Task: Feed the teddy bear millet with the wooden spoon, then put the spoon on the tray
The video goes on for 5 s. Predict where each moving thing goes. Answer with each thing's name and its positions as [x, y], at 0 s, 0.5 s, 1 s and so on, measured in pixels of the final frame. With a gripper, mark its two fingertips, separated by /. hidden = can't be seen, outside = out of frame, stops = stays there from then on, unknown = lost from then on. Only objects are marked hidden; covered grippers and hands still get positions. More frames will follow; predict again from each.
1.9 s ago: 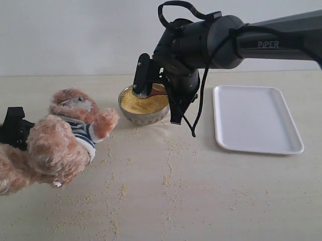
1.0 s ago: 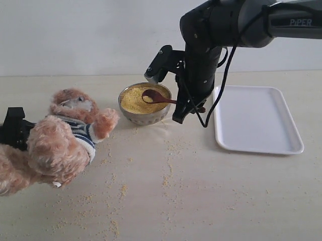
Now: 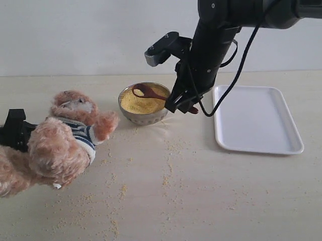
dark wooden spoon: [163, 98] [147, 91] [107, 97] [104, 92] [101, 87] [100, 86] [100, 85] hidden hidden [111, 38] [141, 60]
robot's right gripper: [180, 111]/[185, 106] [166, 104]/[172, 99] [128, 112]/[133, 104] [127, 108]/[130, 99] [124, 93]/[125, 84] [129, 91]/[129, 82] [123, 84]/[121, 74] [127, 93]/[125, 84] [116, 90]/[113, 80] [134, 62]/[135, 51] [186, 75]/[188, 66]

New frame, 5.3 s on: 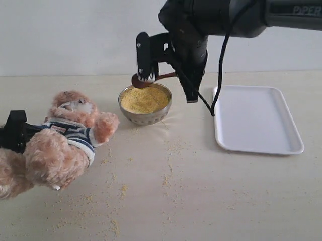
dark wooden spoon: [164, 77] [161, 92] [161, 101] [159, 105] [158, 106] [159, 105] [162, 98] [165, 88] [143, 94] [104, 84] [98, 90]
robot's right gripper: [188, 78]/[187, 70] [182, 95]/[182, 87] [183, 104]/[182, 97] [180, 108]/[181, 101] [176, 115]/[178, 108] [176, 115]/[179, 108] [185, 108]/[189, 102] [182, 101]/[187, 96] [167, 105]/[173, 100] [118, 103]/[125, 96] [122, 106]/[127, 99]

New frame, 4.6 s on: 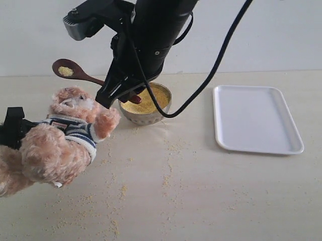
dark wooden spoon: [95, 81] [99, 92] [98, 98] [101, 94] [103, 91] [102, 87] hidden hidden hidden hidden hidden
robot's right gripper: [119, 99]/[125, 92] [123, 107]/[128, 100] [124, 106]/[126, 97] [128, 100]/[128, 90] [128, 95]/[128, 86] [131, 97]/[131, 87] [119, 89]/[118, 78] [121, 80]/[119, 70] [119, 84]/[118, 74] [132, 94]/[132, 84] [154, 100]/[159, 92]

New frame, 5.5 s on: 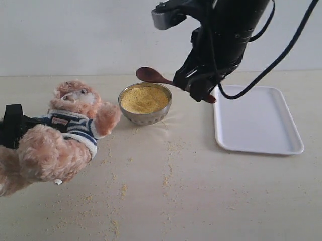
dark wooden spoon: [174, 84] [221, 98] [243, 89] [245, 76] [245, 75] [244, 77] [244, 78] [244, 79] [244, 78] [244, 78] [243, 76]
teddy bear in striped sweater: [54, 139] [55, 132] [55, 133] [57, 145] [59, 156] [60, 160] [63, 162] [62, 161] [60, 161] stops
robot's left gripper: [66, 143]/[70, 130] [65, 132]/[69, 121] [65, 130]/[70, 121] [67, 154]/[74, 147] [72, 157]/[78, 150] [71, 158]/[77, 150] [70, 159]/[82, 140] [42, 141]/[48, 125] [12, 139]/[15, 128] [1, 120]/[1, 118] outside
robot's right gripper: [193, 98]/[200, 93] [248, 93]/[255, 94] [251, 104]/[258, 103] [253, 93]/[261, 92] [253, 93]/[260, 92] [253, 95]/[260, 93] [253, 96]/[259, 95] [252, 96]/[259, 95] stops

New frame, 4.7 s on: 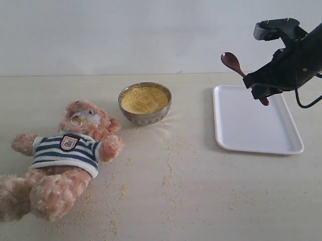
dark wooden spoon: [244, 77] [242, 74] [240, 74] [248, 81] [264, 82] [273, 77] [280, 77] [281, 74] [279, 70] [275, 79] [271, 90]
robot's right gripper: [252, 95]/[259, 94] [246, 90]/[253, 90] [245, 88]/[252, 88] [255, 103]/[262, 103] [269, 103]/[278, 103] [277, 97]/[286, 97] [286, 98]/[295, 97] [286, 97]/[295, 96] [283, 90]/[292, 89] [278, 101]/[286, 100] [276, 109]/[284, 108]

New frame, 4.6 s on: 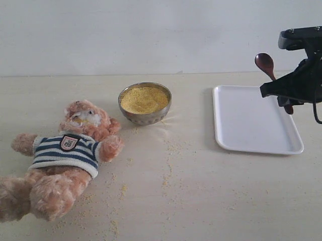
dark wooden spoon: [274, 82] [270, 92] [266, 103] [264, 108] [263, 109] [261, 116] [260, 118] stops
robot's right gripper: [278, 102]/[286, 102] [274, 113]/[283, 112] [266, 122]/[274, 121] [266, 122]/[274, 121] [265, 125]/[272, 125] [264, 136]/[271, 135] [260, 137]/[275, 135] [288, 75]/[291, 76] outside outside outside

